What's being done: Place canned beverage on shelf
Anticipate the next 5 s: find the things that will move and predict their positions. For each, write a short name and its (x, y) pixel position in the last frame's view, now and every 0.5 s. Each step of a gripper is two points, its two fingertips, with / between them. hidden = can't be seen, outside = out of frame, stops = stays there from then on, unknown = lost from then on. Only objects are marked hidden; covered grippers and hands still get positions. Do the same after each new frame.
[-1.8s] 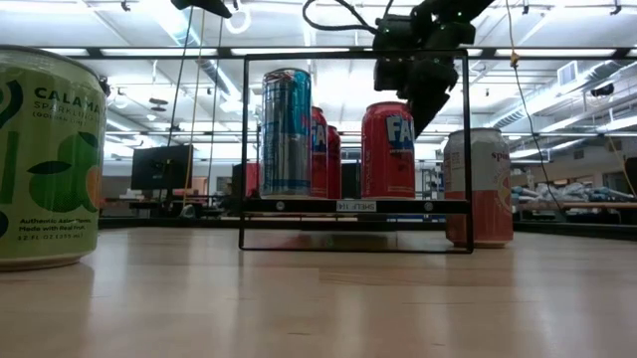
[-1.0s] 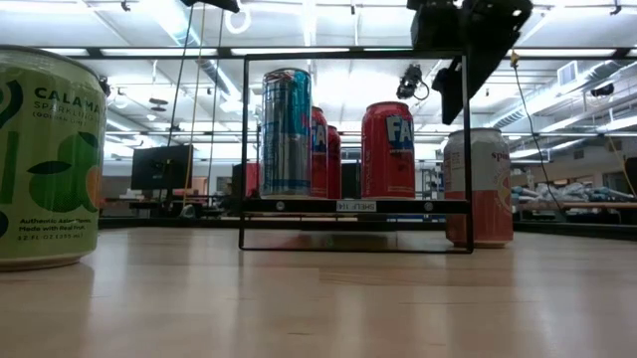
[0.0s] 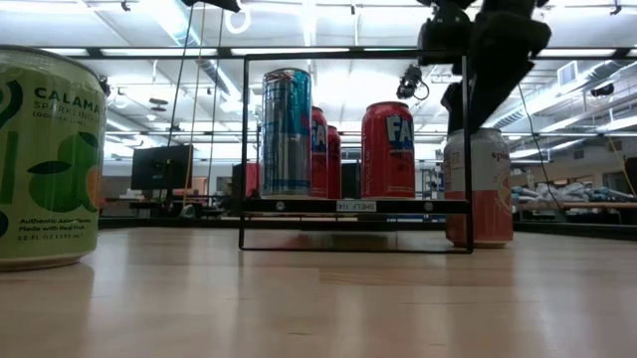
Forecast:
pink and white Spindrift can: (478, 187) (479, 187) (478, 188) (473, 190) (460, 185) (422, 153) (400, 148) hidden hidden hidden hidden
robot's left gripper: (239, 12)/outside (239, 12)/outside (239, 12)/outside (240, 12)/outside (243, 9)/outside (255, 15)/outside (261, 17)/outside stops
robot's right gripper: (468, 132)/(451, 149) (476, 164)/(462, 178) (477, 167)/(464, 179) (470, 172)/(461, 179) (459, 175)/(455, 179) (421, 138)/(422, 142) (391, 131)/(391, 137) (385, 146)/(384, 154) (381, 150)/(379, 157) (381, 155)/(378, 163) (382, 159)/(379, 167)

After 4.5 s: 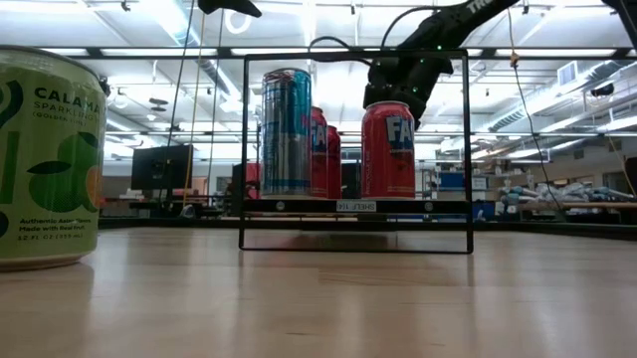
robot's left gripper: (261, 17)/outside (261, 17)/outside (261, 17)/outside (261, 16)/outside (261, 16)/outside (261, 16)/outside (260, 17)/outside (260, 16)/outside (222, 3)/outside (184, 8)/outside (142, 50)/outside
robot's right gripper: (381, 155)/(378, 163) (382, 159)/(379, 167) (385, 156)/(381, 164) (396, 152)/(392, 161) (404, 160)/(403, 164) (407, 161)/(405, 165) (404, 153)/(397, 162) (402, 154)/(394, 161) (417, 155)/(418, 156) (415, 122)/(423, 122) (413, 98)/(424, 102)

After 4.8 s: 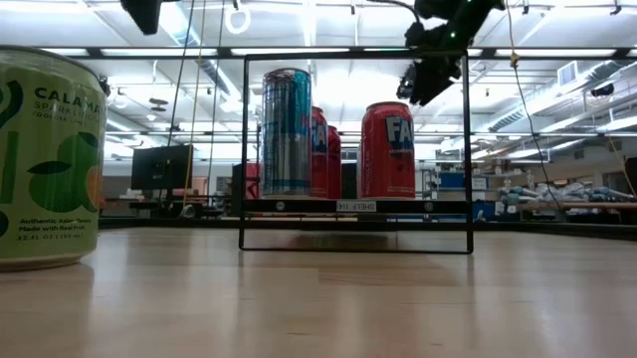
green Sanzo calamansi can: (36, 157) (36, 157) (36, 157) (37, 158) (62, 164) (127, 165) (194, 140) (242, 122) hidden hidden hidden
robot's left gripper: (153, 35)/outside (121, 82)/(2, 1) (113, 135)/outside (110, 167)/outside (96, 191)/(1, 176) (153, 187)/(116, 174) (202, 161)/(187, 149) (246, 134)/(243, 125) (277, 136)/(280, 131) (310, 143)/(315, 136) (322, 163)/(327, 154)
robot's right gripper: (411, 104)/(421, 106) (409, 95)/(421, 101) (409, 95)/(421, 101) (409, 95)/(421, 101) (409, 95)/(421, 101) (409, 95)/(422, 102) (408, 94)/(421, 101) (407, 93)/(420, 101) (407, 93)/(422, 101) (405, 91)/(421, 101) (402, 89)/(419, 99)

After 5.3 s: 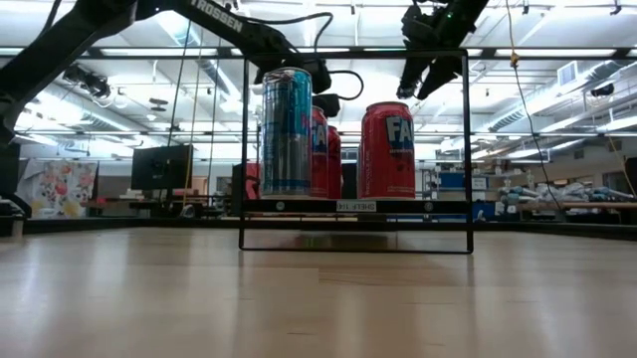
robot's left gripper: (323, 167)/(328, 159) (321, 171)/(325, 164) (321, 172)/(324, 167) (319, 157)/(321, 155) (308, 164)/(309, 158) (319, 169)/(320, 163) (321, 168)/(322, 163) (322, 168)/(322, 162) (327, 173)/(326, 168) (319, 175)/(320, 170) (310, 168)/(311, 163)
robot's right gripper: (401, 89)/(419, 99) (400, 88)/(418, 98) (400, 87)/(417, 98) (397, 86)/(415, 97) (395, 85)/(413, 95) (395, 84)/(412, 95) (395, 84)/(412, 95) (395, 84)/(412, 95) (394, 83)/(411, 94) (392, 82)/(409, 93) (389, 79)/(406, 91)

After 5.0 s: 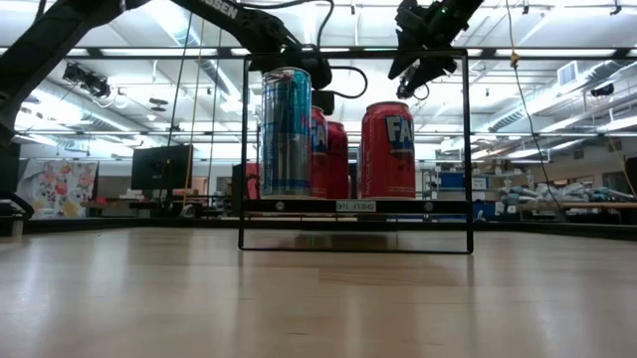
robot's left gripper: (308, 168)/(310, 162) (296, 173)/(299, 166) (297, 158)/(302, 148) (289, 148)/(298, 140) (297, 169)/(307, 158) (304, 186)/(312, 178) (303, 193)/(312, 185) (293, 205)/(305, 198) (299, 199)/(309, 194) (299, 199)/(309, 194) (289, 193)/(299, 184)

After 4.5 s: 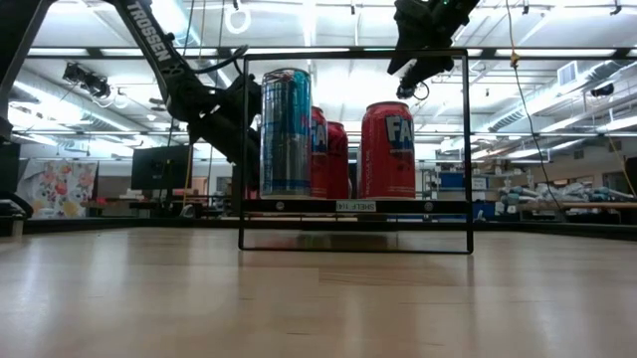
green Sanzo calamansi can: (326, 183) hidden hidden hidden (320, 89) (330, 76) (333, 73) (339, 68) (349, 53) (351, 28) (350, 11)
robot's left gripper: (299, 199)/(309, 194) (289, 193)/(299, 184) (285, 164)/(296, 152) (294, 116)/(308, 91) (298, 97)/(315, 67) (312, 84)/(326, 50) (316, 81)/(329, 45) (320, 82)/(331, 42) (316, 46)/(324, 20) (326, 21)/outside outside
robot's right gripper: (389, 73)/(403, 89) (389, 73)/(402, 89) (389, 68)/(395, 84) (373, 70)/(373, 78) (343, 84)/(345, 82) (334, 89)/(335, 86) (335, 93)/(335, 90) (336, 89)/(339, 87) (342, 71)/(346, 77) (344, 49)/(351, 67) (333, 4)/(337, 28)

